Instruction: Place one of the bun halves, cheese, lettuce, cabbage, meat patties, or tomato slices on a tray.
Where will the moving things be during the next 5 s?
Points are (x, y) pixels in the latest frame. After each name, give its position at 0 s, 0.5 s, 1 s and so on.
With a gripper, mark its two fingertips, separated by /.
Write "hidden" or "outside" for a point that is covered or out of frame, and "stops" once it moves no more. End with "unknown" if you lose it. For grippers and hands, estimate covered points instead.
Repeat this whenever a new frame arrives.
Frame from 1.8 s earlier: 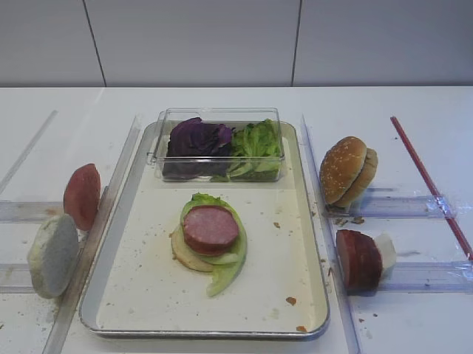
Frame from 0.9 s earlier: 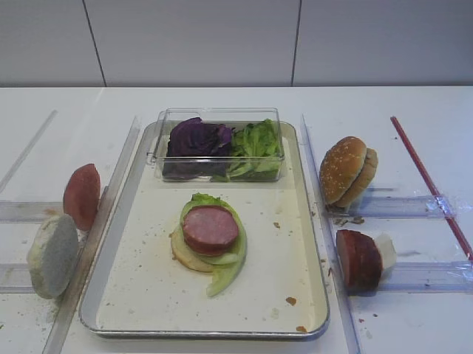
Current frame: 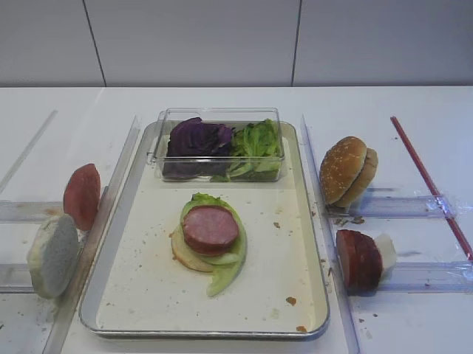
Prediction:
purple cabbage leaf: (194, 140) (194, 140) (194, 140) (194, 140) (194, 140) (194, 140) (194, 141) (194, 142) (193, 141) (189, 130) (186, 118)
robot's left gripper: outside (1, 44)/(41, 63) (120, 44)/(153, 56) (170, 86)/(197, 95) (176, 117)/(201, 125) (181, 125)/(205, 131) (183, 135)/(207, 142) (190, 140)/(203, 144) (197, 141)/(197, 141) (187, 127)/(187, 127) (182, 108)/(182, 108)

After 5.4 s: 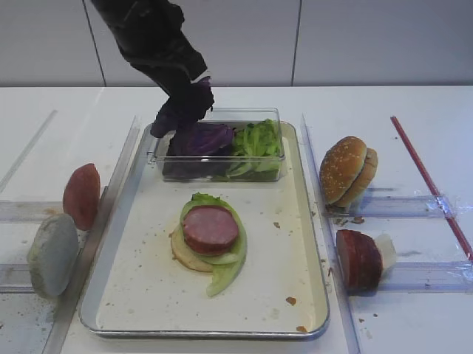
purple cabbage leaf: (183, 108) (153, 124) (167, 179) (191, 217) (209, 208) (208, 211) (205, 220) stops
robot's left gripper: (187, 100)/(187, 100) (154, 109)/(154, 110) (185, 175)/(185, 175) (198, 206)/(198, 206) (218, 198)/(218, 198) (210, 210)/(210, 210) (215, 211)/(215, 211) (211, 214)/(212, 215) (205, 203)/(216, 230) (212, 180)/(230, 205) (199, 164)/(219, 187)

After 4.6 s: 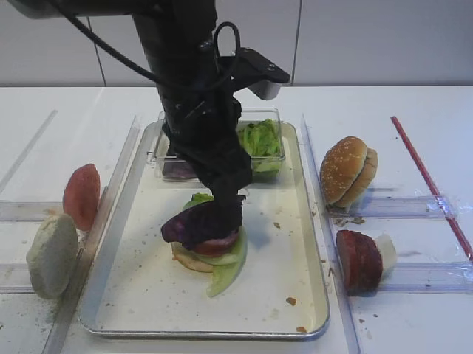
robot's left gripper: (205, 174)/(225, 198) (199, 164)/(220, 187) (198, 166)/(218, 189) (193, 175)/(214, 198) (191, 176)/(212, 196) (178, 177)/(207, 190) (175, 168)/(207, 179) (178, 171)/(211, 181) (169, 198)/(202, 209) (167, 205)/(199, 216) (168, 203)/(199, 215)

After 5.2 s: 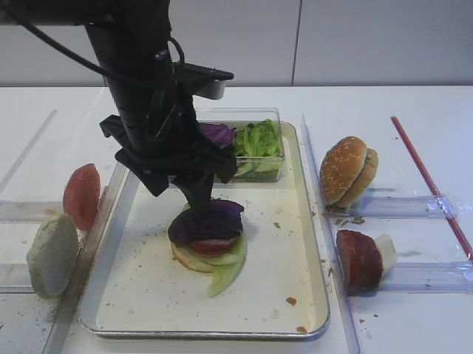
robot's left gripper: (167, 196)/(198, 209) (140, 171)/(170, 185) (65, 130)/(98, 138) outside/(17, 110) outside outside outside stops

